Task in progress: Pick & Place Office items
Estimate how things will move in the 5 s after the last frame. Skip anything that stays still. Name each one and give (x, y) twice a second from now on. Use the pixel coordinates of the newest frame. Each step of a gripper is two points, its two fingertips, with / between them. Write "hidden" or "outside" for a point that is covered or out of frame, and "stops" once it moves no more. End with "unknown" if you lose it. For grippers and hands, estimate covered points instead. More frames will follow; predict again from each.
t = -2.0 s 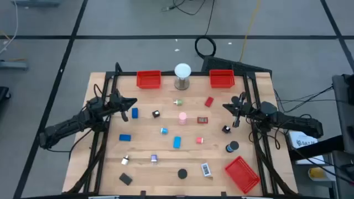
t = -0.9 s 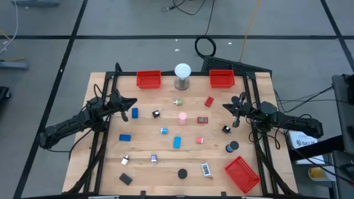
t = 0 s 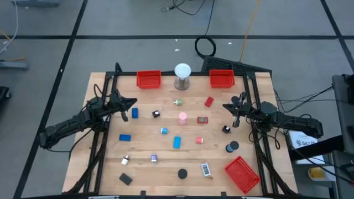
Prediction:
robot's left gripper: (137, 99)/(138, 100) (137, 99)/(138, 100) (137, 99)/(138, 100) (136, 97)/(137, 98) (133, 93)/(133, 93) (129, 86)/(129, 86) (134, 93)/(134, 93) stops
robot's right gripper: (221, 107)/(221, 107) (221, 107)/(221, 107) (223, 104)/(223, 104) (228, 96)/(228, 96) (227, 87)/(227, 87) (206, 88)/(206, 88) (199, 84)/(199, 84) (203, 95)/(203, 95) (206, 100)/(206, 100) (205, 96)/(211, 96) (205, 98)/(214, 98)

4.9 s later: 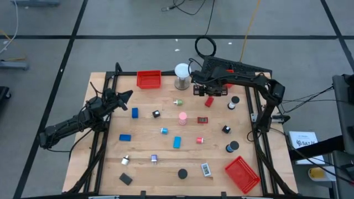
red block: (209, 102) (209, 102) (209, 102) (210, 102) (208, 106) (205, 113) hidden hidden hidden hidden hidden
robot's right gripper: (206, 96)/(214, 96) (206, 100)/(215, 101) (206, 102)/(214, 103) (210, 103)/(215, 104) (203, 102)/(207, 101) (209, 129)/(214, 127) (227, 156)/(232, 153) (240, 173)/(244, 169) (237, 171)/(241, 167) (234, 175)/(238, 170) (237, 187)/(239, 185)

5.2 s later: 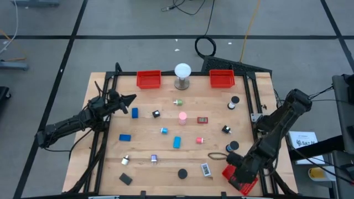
white bottle with black cap: (233, 103) hidden hidden (233, 103) (233, 103) (233, 103) (233, 103) (233, 103) (233, 103) (212, 96) (190, 105)
robot's left gripper: (136, 95)/(137, 96) (137, 97)/(138, 97) (141, 97)/(142, 97) (148, 105)/(149, 106) (155, 100)/(155, 101) (156, 99)/(156, 100) (156, 98)/(156, 98) (157, 100)/(157, 100) (156, 99)/(157, 99) (155, 96)/(156, 97) (153, 95)/(154, 95)
robot's right gripper: (238, 182)/(238, 182) (222, 131)/(222, 131) (204, 93)/(204, 93) (190, 95)/(190, 95) (211, 88)/(212, 87) (232, 96)/(239, 95) (230, 105)/(242, 103) (231, 103)/(242, 103) (229, 100)/(236, 99) (211, 91)/(217, 89) (184, 101)/(189, 96)

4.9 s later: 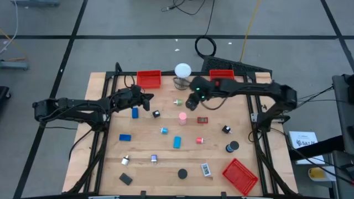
robot's left gripper: (154, 95)/(154, 95) (153, 96)/(153, 96) (153, 96)/(153, 96) (154, 97)/(155, 97) (158, 92)/(159, 92) (172, 95)/(173, 96) (180, 99)/(185, 104) (186, 95)/(192, 105) (186, 96)/(191, 106) (186, 97)/(191, 107) (185, 100)/(189, 106)
robot's right gripper: (188, 100)/(192, 95) (183, 105)/(187, 99) (181, 105)/(185, 99) (182, 97)/(187, 91) (200, 88)/(201, 87) (205, 88)/(205, 88) stops

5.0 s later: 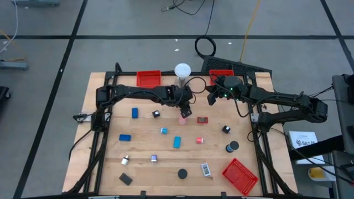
robot's left gripper: (185, 100)/(189, 106) (168, 81)/(172, 87) (143, 63)/(149, 67) (144, 65)/(149, 68) (141, 70)/(147, 73) (142, 70)/(148, 73) (142, 71)/(149, 73) (141, 71)/(147, 73) (141, 71)/(147, 73) (139, 70)/(148, 74) (137, 66)/(145, 71)

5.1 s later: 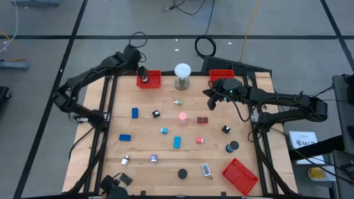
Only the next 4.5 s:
robot's left gripper: (136, 64)/(143, 69) (154, 71)/(157, 75) (165, 89)/(166, 90) (165, 91)/(166, 91) (165, 95)/(165, 95) stops
robot's right gripper: (203, 92)/(203, 92) (202, 93)/(202, 93) (204, 97)/(204, 97) (213, 113)/(213, 113) (212, 136)/(213, 132) (203, 143)/(204, 136) (205, 144)/(205, 139) (204, 143)/(204, 139) (204, 143)/(204, 138) (202, 143)/(202, 141)

